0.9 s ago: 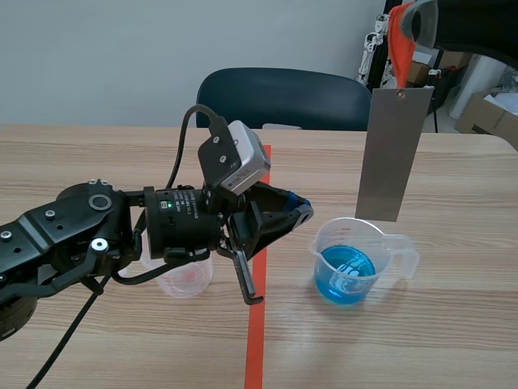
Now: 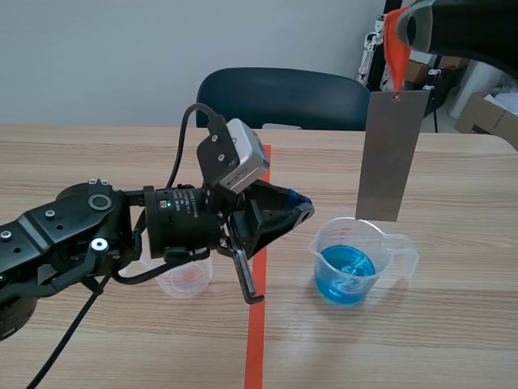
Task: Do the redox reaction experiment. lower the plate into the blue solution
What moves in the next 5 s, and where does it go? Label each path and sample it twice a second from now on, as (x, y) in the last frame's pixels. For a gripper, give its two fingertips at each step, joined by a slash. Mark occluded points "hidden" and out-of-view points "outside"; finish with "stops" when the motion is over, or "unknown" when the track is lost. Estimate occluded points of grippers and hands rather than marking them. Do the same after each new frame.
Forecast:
metal plate with orange loop: (388, 152) (384, 153) (382, 161) (382, 167) (380, 170) (375, 176) (371, 182) (359, 193) (359, 201) (354, 224) (351, 233)
robot's left gripper: (307, 211)/(307, 211) (272, 230)/(272, 230) (211, 260)/(214, 291) (160, 299)/(165, 380) (114, 295)/outside (65, 309)/outside (35, 331)/outside (10, 341)/outside outside outside outside
robot's right gripper: (414, 15)/(415, 14) (411, 17)/(412, 16) (411, 33)/(411, 32) (397, 48)/(397, 47) (401, 53)/(402, 52) (395, 59)/(395, 58) (389, 71)/(389, 71) (374, 92)/(375, 91) (372, 108)/(373, 107) (363, 137)/(363, 136) (353, 162)/(354, 161)

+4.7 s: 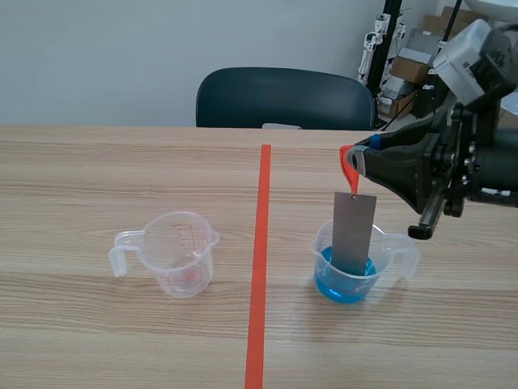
robot's right gripper: (359, 151)/(360, 150) (354, 167)/(354, 166) (349, 173)/(350, 172) stops

